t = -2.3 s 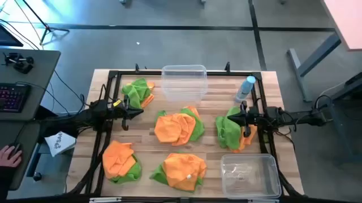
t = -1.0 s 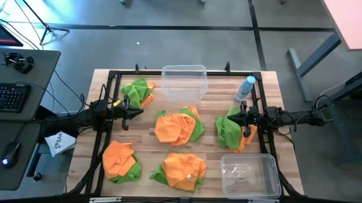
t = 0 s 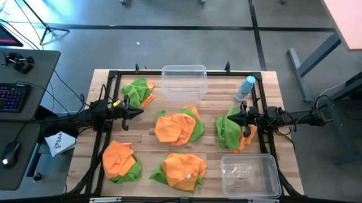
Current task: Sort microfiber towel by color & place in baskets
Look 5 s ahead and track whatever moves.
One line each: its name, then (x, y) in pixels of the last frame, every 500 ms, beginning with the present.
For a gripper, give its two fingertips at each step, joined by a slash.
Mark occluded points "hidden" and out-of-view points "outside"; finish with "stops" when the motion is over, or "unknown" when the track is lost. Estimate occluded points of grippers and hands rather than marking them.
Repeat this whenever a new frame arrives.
robot's right gripper: (228, 118)/(228, 118) (228, 118)/(228, 118) (228, 117)/(228, 117) (228, 119)/(228, 119) (234, 107)/(234, 107) (230, 106)/(230, 106) (232, 109)/(232, 109) (232, 122)/(232, 122) (227, 126)/(233, 125) (225, 128)/(233, 126) (226, 129)/(231, 128)

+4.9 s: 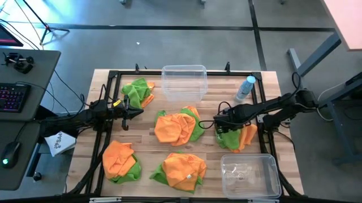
green microfiber towel: (228, 131) (227, 130) (222, 119) (233, 132) (247, 159) (258, 173) (246, 174) (245, 174) (247, 174) stops
robot's right gripper: (225, 129)/(232, 128) (226, 127)/(227, 126) (228, 110)/(228, 110) (236, 128)/(236, 128) (261, 167)/(261, 167) (276, 187)/(276, 187) (252, 171)/(252, 171) (248, 174)/(248, 174) (244, 176)/(244, 176) (246, 175)/(246, 175) (244, 177)/(247, 176)

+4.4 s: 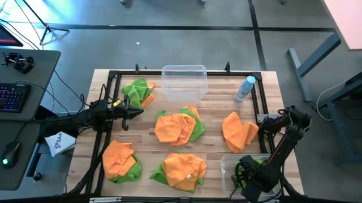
robot's left gripper: (144, 111)/(144, 111) (144, 111)/(144, 111) (144, 111)/(144, 111) (144, 111)/(144, 111) (144, 111)/(144, 111) (144, 111)/(144, 111) (139, 106)/(139, 106) (143, 100)/(143, 100) (143, 110)/(143, 110) (132, 136)/(132, 136) (122, 152)/(122, 152)
robot's right gripper: (246, 175)/(246, 175) (244, 177)/(246, 176) (247, 174)/(252, 171) (242, 168)/(246, 164) (229, 152)/(230, 152) (217, 131)/(217, 131) (209, 124)/(209, 124) (221, 120)/(221, 120) (227, 122)/(227, 122) stops

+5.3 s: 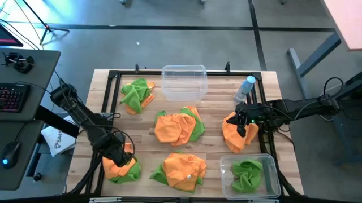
orange microfiber towel: (118, 159) (117, 161) (117, 162) (123, 155) (154, 108) (179, 78) (186, 78) (185, 83) stops
robot's left gripper: (113, 157)/(116, 159) (108, 164)/(111, 167) (109, 167)/(109, 167) (127, 144)/(127, 144) (149, 99)/(149, 99) (173, 58)/(173, 58) (181, 68)/(181, 68) (183, 76)/(183, 76) (184, 79)/(185, 80) (183, 81)/(186, 81) (174, 76)/(177, 77)
robot's right gripper: (226, 122)/(226, 122) (226, 120)/(226, 120) (226, 121)/(226, 121) (226, 119)/(226, 119) (226, 115)/(226, 115) (226, 111)/(226, 111) (228, 106)/(228, 106) stops

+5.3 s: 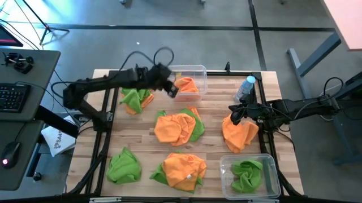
orange microfiber towel: (174, 128) (174, 128) (174, 128) (174, 128) (174, 128) (175, 128) (176, 127) (179, 119) (188, 102) (201, 86) (191, 70)
robot's left gripper: (171, 84)/(173, 85) (162, 110)/(162, 110) (149, 116)/(149, 116) (142, 116)/(142, 116) (138, 118)/(138, 118) (137, 119)/(137, 119) (136, 120)/(136, 120) (136, 120)/(136, 120) (137, 119)/(137, 119) stops
robot's right gripper: (229, 107)/(229, 107) (220, 111)/(220, 111) (203, 116)/(203, 116) (184, 122)/(185, 120) (170, 130)/(171, 124) (171, 130)/(172, 126) (173, 127)/(173, 127) (180, 109)/(180, 109) (196, 93)/(196, 93) (208, 72)/(208, 72) (195, 52)/(195, 52)

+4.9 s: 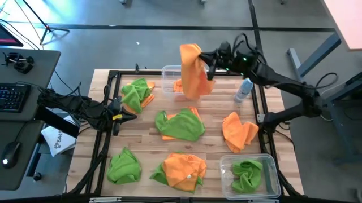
orange microfiber towel: (195, 72) (183, 68) (181, 76) (180, 80) (181, 81) stops
robot's left gripper: (137, 117)/(137, 117) (137, 115)/(137, 115) (137, 114)/(137, 114) (137, 114)/(137, 114) (137, 114)/(137, 114) (137, 114)/(137, 114) (137, 114)/(137, 114) (137, 114)/(137, 114) (137, 114)/(137, 114) (138, 110)/(139, 113) (133, 92)/(136, 96)
robot's right gripper: (198, 54)/(198, 54) (184, 48)/(184, 48) (192, 67)/(192, 67) (186, 77)/(186, 77) (182, 82)/(182, 82) (183, 86)/(184, 86) (184, 80)/(189, 78) (189, 82)/(192, 79) (201, 91)/(201, 91) (203, 115)/(203, 115) (206, 113)/(206, 113)

